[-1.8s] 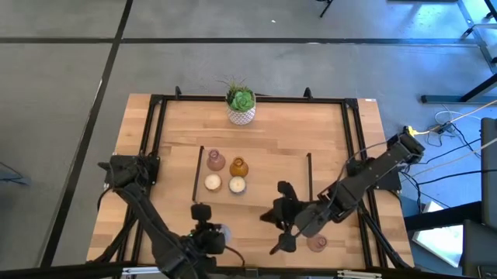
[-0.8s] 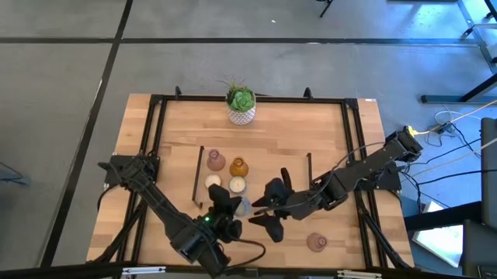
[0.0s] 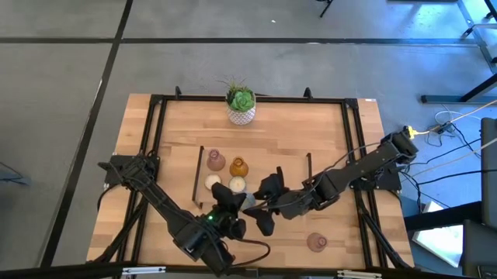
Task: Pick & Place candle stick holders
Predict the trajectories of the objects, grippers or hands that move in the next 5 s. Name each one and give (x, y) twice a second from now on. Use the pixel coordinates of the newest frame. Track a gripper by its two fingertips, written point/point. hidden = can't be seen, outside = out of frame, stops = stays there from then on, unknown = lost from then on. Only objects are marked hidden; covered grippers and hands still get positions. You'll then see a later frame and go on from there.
pale blue holder with white candle: (246, 201) (248, 201) (248, 200) (248, 201) (252, 220) (262, 199) (260, 181) (259, 182) (258, 183) (259, 186) (261, 189)
robot's left gripper: (245, 194)/(245, 194) (246, 196)/(246, 197) (248, 198)/(248, 198) (246, 200)/(246, 201) (234, 202)/(238, 213) (219, 193)/(227, 207) (201, 144)/(210, 154) (191, 145)/(196, 152) (224, 211)/(223, 213) (199, 184)/(199, 187) (188, 171)/(188, 173)
robot's right gripper: (243, 211)/(248, 197) (243, 205)/(248, 193) (243, 204)/(247, 195) (244, 207)/(247, 198) (248, 223)/(249, 214) (258, 203)/(260, 196) (256, 184)/(259, 178) (252, 185)/(254, 179) (253, 185)/(256, 179) (254, 183)/(257, 177) (257, 191)/(261, 187)

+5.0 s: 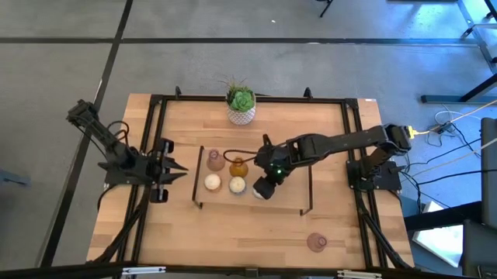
robot's right gripper: (257, 191)/(261, 187) (258, 192)/(263, 187) (258, 192)/(265, 184) (261, 182)/(268, 171) (257, 181)/(262, 166) (266, 176)/(268, 165) (263, 165)/(263, 165) (261, 169)/(261, 169) (261, 172)/(261, 172) (262, 179)/(262, 179) (261, 171)/(261, 171)

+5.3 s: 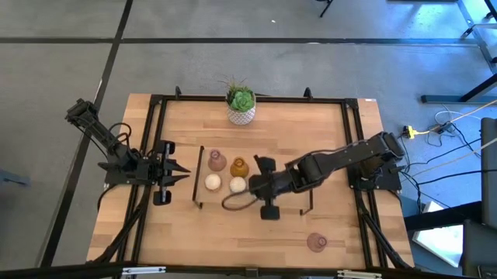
robot's right gripper: (251, 192)/(251, 192) (248, 198)/(248, 198) (250, 192)/(250, 192) (252, 190)/(252, 190) (254, 200)/(254, 200) (304, 232)/(305, 228) (329, 247)/(334, 234) (322, 231)/(325, 218) (339, 216)/(342, 210) (338, 239)/(339, 234) (333, 238)/(335, 233)

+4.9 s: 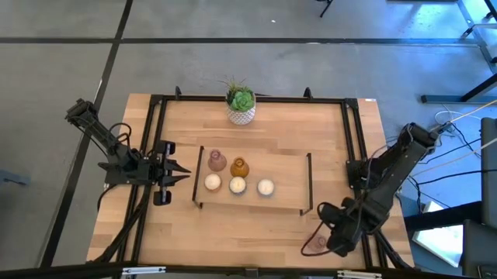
robot's right gripper: (335, 235)/(337, 230) (328, 242)/(329, 237) (329, 241)/(331, 236) (324, 239)/(325, 234) (322, 243)/(324, 237) (323, 242)/(325, 237) (321, 242)/(323, 237) (320, 243)/(321, 238) (318, 241)/(318, 239) (314, 240)/(314, 238) (299, 199)/(299, 197)

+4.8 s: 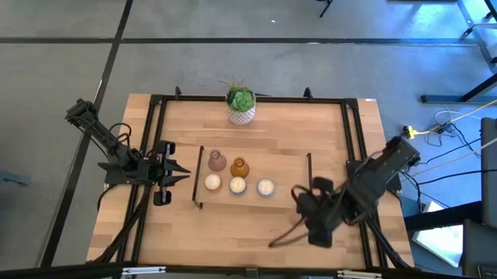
pink glass candlestick holder: hidden (291, 165) (274, 144) (273, 150) hidden hidden hidden hidden hidden hidden hidden
robot's right gripper: (307, 217)/(307, 215) (287, 166)/(288, 165) (279, 141)/(280, 140) (276, 148)/(276, 147) (272, 159)/(273, 158) (272, 163)/(272, 162) (270, 166)/(271, 164) (272, 165)/(272, 163) (268, 165)/(270, 160) stops

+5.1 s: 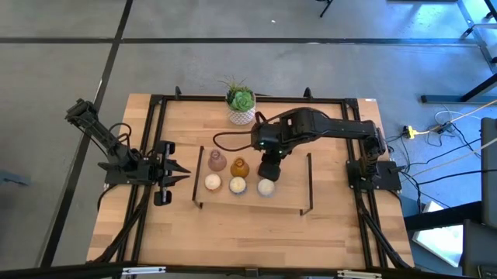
robot's right gripper: (265, 162)/(266, 157) (267, 182)/(267, 176) (269, 180)/(269, 180) (266, 190)/(266, 190) (266, 192)/(266, 192) (267, 196)/(267, 196) (266, 190)/(266, 190) (271, 213)/(271, 213) (274, 216)/(274, 216) (272, 212)/(272, 212) (268, 207)/(268, 207)

